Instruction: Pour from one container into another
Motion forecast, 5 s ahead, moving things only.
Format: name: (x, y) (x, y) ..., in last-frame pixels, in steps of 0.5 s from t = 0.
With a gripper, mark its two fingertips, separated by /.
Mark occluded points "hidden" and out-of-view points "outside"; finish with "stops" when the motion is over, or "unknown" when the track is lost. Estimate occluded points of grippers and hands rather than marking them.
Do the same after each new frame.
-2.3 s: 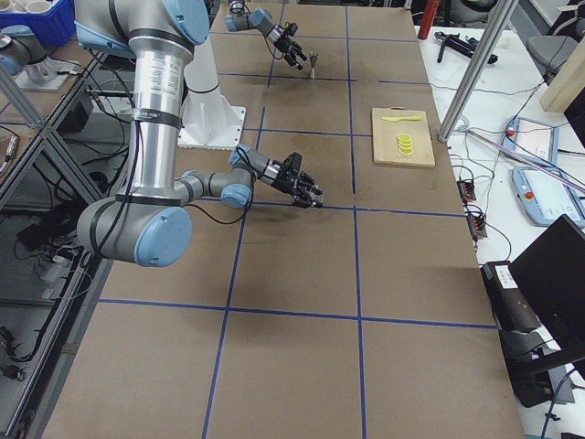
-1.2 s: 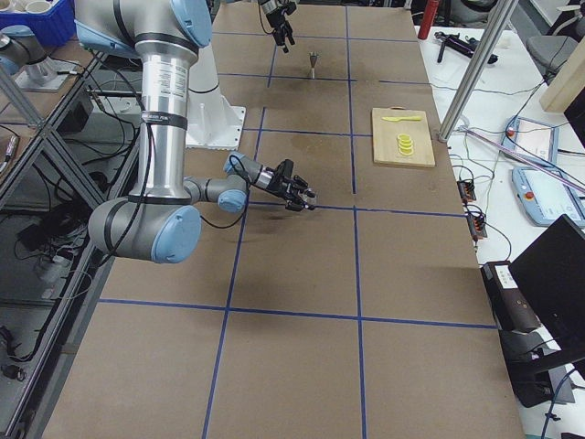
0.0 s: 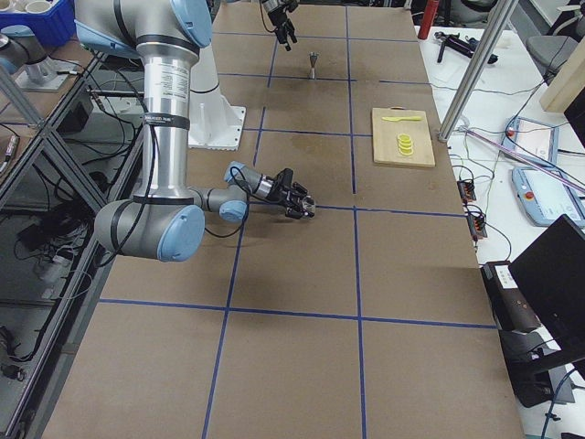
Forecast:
robot's left gripper: (294, 46)/(288, 53) (294, 46)/(288, 53) (294, 46)/(288, 52) (293, 46)/(288, 52) (293, 46)/(287, 52) (294, 44)/(288, 49) (301, 28)/(293, 33) (312, 11)/(304, 18) outside outside outside
robot's right gripper: (316, 205)/(314, 216) (315, 200)/(312, 218) (314, 199)/(312, 218) (314, 200)/(311, 219) (304, 190)/(302, 210) (281, 192)/(280, 212) (265, 183)/(263, 203) (267, 166)/(264, 184) (287, 154)/(287, 170) (314, 160)/(320, 179) (329, 203)/(339, 229)

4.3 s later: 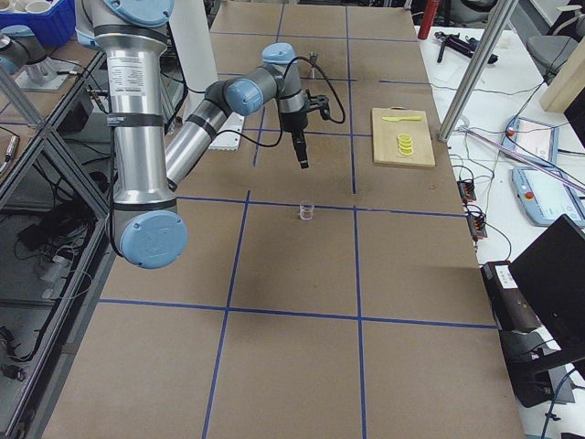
robot's left gripper: outside outside outside outside outside outside/(332, 2) stops
robot's right gripper: (304, 153)/(308, 170) (329, 188)/(339, 212) (321, 230)/(329, 258) (321, 265)/(326, 295) (320, 278)/(324, 310) (321, 280)/(324, 312) (321, 283)/(324, 316) (322, 290)/(324, 324) (328, 285)/(329, 318) stops

